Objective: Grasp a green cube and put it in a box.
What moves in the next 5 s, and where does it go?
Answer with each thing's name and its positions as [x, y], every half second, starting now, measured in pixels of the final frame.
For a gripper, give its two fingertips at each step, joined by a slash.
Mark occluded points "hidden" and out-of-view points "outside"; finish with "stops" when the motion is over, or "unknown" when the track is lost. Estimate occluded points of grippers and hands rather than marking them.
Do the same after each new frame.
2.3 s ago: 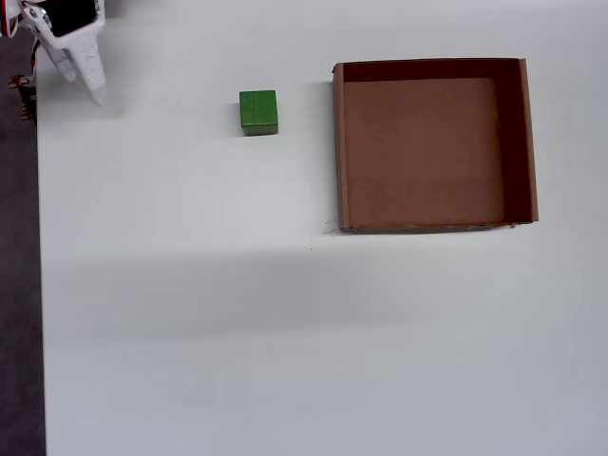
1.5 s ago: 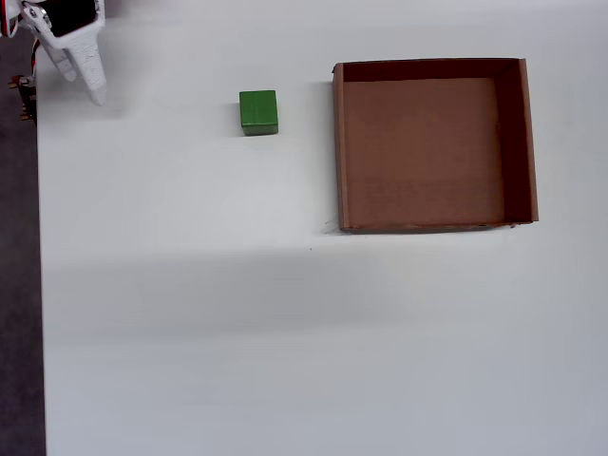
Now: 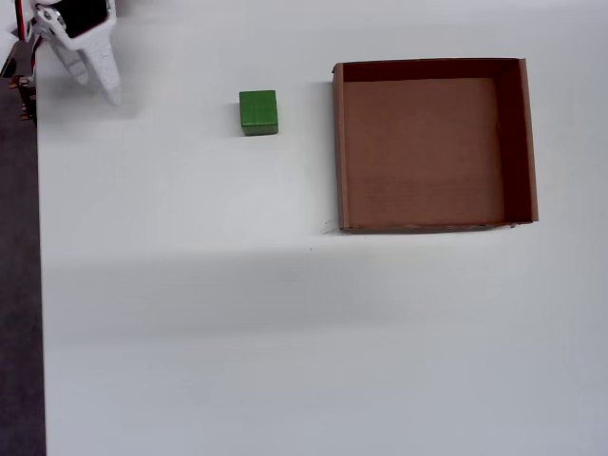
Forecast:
gripper: [94, 71]/[103, 83] [102, 123]/[116, 132] [151, 104]/[170, 109] [186, 113]/[205, 115] [209, 128]/[228, 130] [230, 135]/[249, 136] [235, 131]/[253, 131] [225, 117]/[261, 119] [227, 116]/[263, 117] [221, 106]/[256, 107] [218, 104]/[254, 105]

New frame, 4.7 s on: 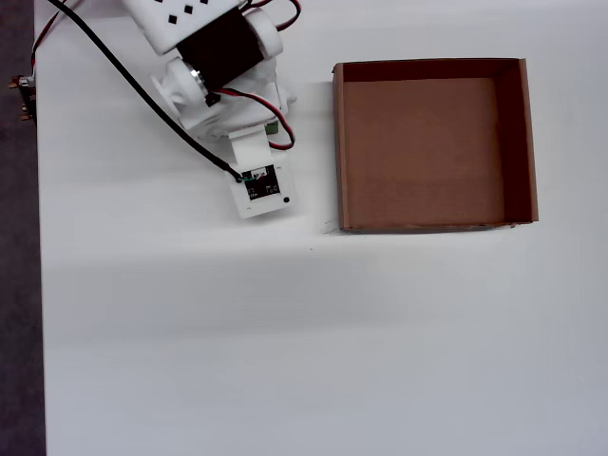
green cube: [258, 112] [258, 112] [256, 111] [252, 111] [252, 108] [256, 94] [282, 71] [328, 88] [376, 92] [387, 95] [384, 104]
gripper: [218, 103]/[253, 104] [219, 105]/[247, 106] [221, 107]/[243, 108] [219, 105]/[230, 105] [213, 97]/[224, 97] [222, 90]/[233, 90] [244, 65]/[255, 64] [293, 79]/[305, 77] [334, 88]/[345, 86] [347, 84]/[358, 81] [349, 93]/[360, 91]

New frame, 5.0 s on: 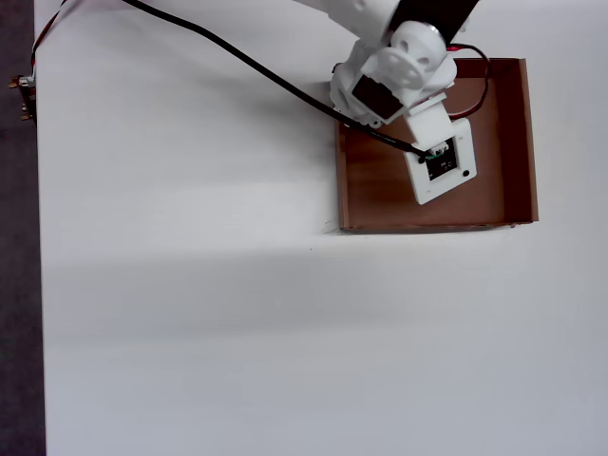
gripper: [349, 93]/[360, 91] [349, 99]/[360, 97] [349, 96]/[362, 93] [349, 94]/[367, 90] [317, 76]/[339, 73] [156, 61]/[179, 69] [82, 52]/[97, 66] [80, 52]/[90, 66] [86, 67]/[95, 80] stops

